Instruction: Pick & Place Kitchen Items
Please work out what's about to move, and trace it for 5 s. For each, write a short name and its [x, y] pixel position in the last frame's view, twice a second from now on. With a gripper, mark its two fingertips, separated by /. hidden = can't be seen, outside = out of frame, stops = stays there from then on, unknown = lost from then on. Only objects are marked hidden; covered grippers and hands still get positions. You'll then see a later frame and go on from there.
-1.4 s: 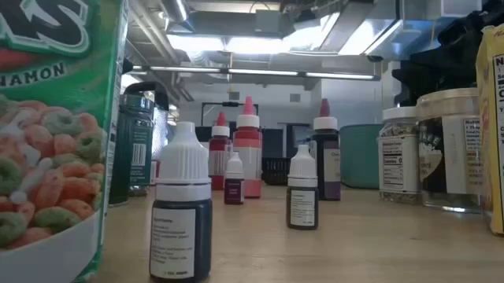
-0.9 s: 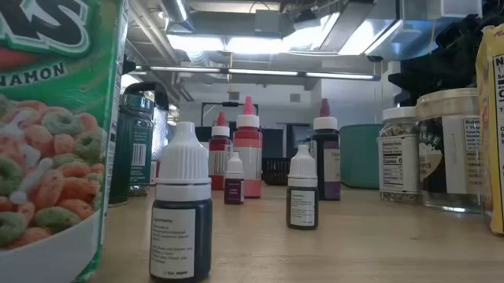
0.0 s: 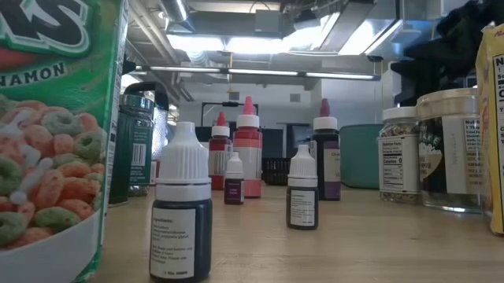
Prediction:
robot's right gripper: [403, 52]/[391, 66] [384, 40]/[376, 57] [352, 18]/[342, 39] [335, 9]/[316, 31] [335, 62]/[316, 77] [334, 109]/[315, 118] [334, 136]/[314, 142] [333, 142]/[311, 146] [334, 159]/[312, 161] [333, 159]/[310, 161] [327, 159]/[314, 161]

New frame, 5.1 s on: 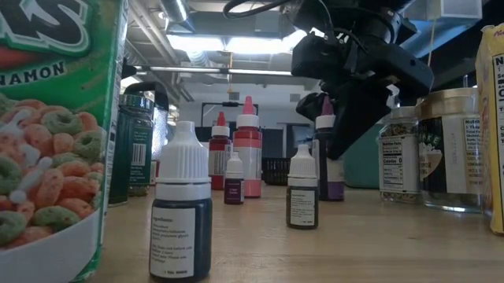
purple food coloring squeeze bottle: [328, 155] [317, 116] [306, 76] [297, 53] [299, 91] [302, 120] [300, 138] [298, 156] [297, 158] stops
robot's right gripper: [327, 159]/[315, 160] [313, 113]/[306, 118] [291, 34]/[291, 39] [289, 57]/[294, 62] [290, 98]/[295, 102] [294, 123]/[300, 126] [293, 138]/[298, 140] [290, 153]/[296, 154] [286, 157]/[292, 158] [287, 162]/[293, 163] [287, 162]/[294, 164]

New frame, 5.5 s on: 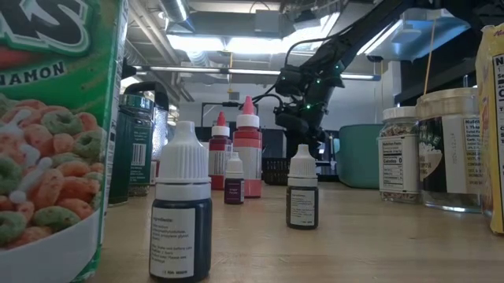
robot's left gripper: [136, 73]/[127, 66] [136, 73]/[127, 66] [136, 73]/[127, 65] [136, 73]/[127, 65] [136, 73]/[127, 65] [136, 73]/[127, 65] [130, 63]/[120, 53] outside outside outside outside
robot's right gripper: [287, 163]/[295, 164] [285, 150]/[293, 151] [297, 130]/[305, 130] [309, 120]/[315, 120] [305, 115]/[313, 115] [304, 113]/[313, 116] [304, 109]/[314, 108] [302, 80]/[312, 81] [318, 24]/[327, 27] [326, 12]/[334, 16] [330, 11]/[337, 16]

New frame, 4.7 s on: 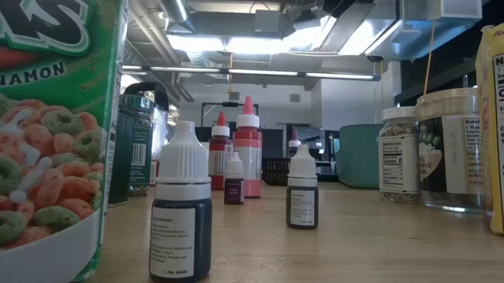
robot's left gripper: outside outside [70, 24]/outside [28, 38]/outside [19, 43]/outside [42, 53]/outside [25, 54]/outside [48, 51]/outside [53, 52]/outside [42, 80]/outside [41, 100]/outside
robot's right gripper: [326, 12]/[335, 17] [336, 22]/[341, 24] [337, 45]/[342, 42] [336, 45]/[341, 42] [334, 44]/[339, 41] [335, 44]/[339, 42] [335, 44]/[339, 42] [334, 44]/[337, 41] [333, 42]/[336, 41] stops

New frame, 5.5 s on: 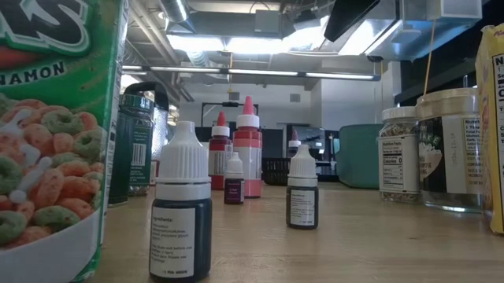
small blue cereal box: hidden hidden hidden hidden [135, 11] [175, 5] [209, 3] [214, 3] [220, 3] stops
robot's left gripper: [36, 113]/outside [19, 112]/outside [10, 102]/outside [50, 16]/[22, 10] outside outside outside outside stops
robot's right gripper: [327, 39]/[330, 41] [326, 39]/[330, 41] [298, 13]/[307, 30] outside/[292, 19] outside outside outside outside outside outside outside

